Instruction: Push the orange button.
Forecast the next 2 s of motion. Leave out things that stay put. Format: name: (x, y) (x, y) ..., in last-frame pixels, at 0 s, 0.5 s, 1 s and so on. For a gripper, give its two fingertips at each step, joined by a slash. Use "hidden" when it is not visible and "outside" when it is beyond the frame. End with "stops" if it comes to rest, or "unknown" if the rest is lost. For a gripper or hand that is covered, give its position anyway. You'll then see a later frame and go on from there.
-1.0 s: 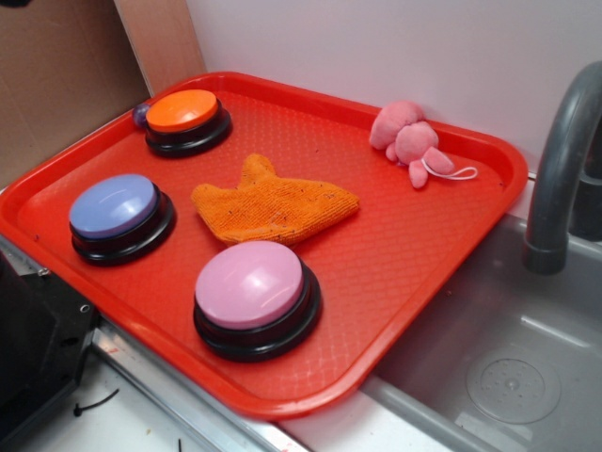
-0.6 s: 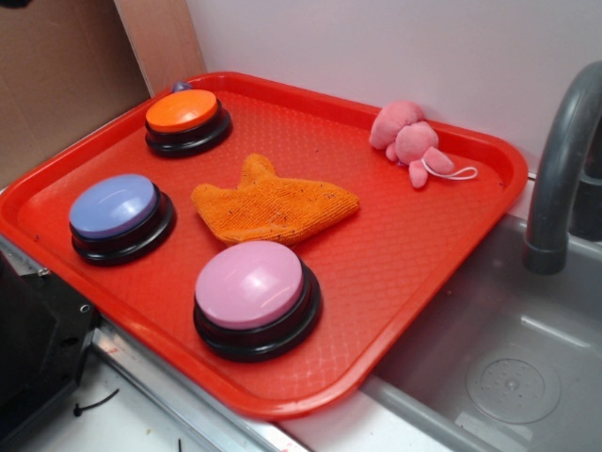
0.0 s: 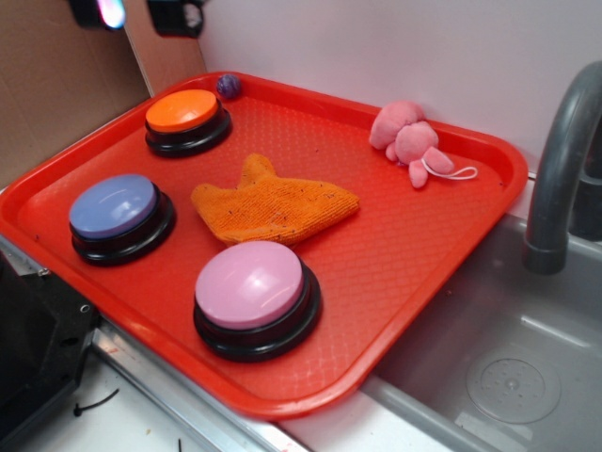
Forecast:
robot gripper: (109, 27)/(170, 35) (148, 68)/(206, 73) (148, 100)/(202, 105) (150, 99)/(206, 106) (127, 80)/(183, 85)

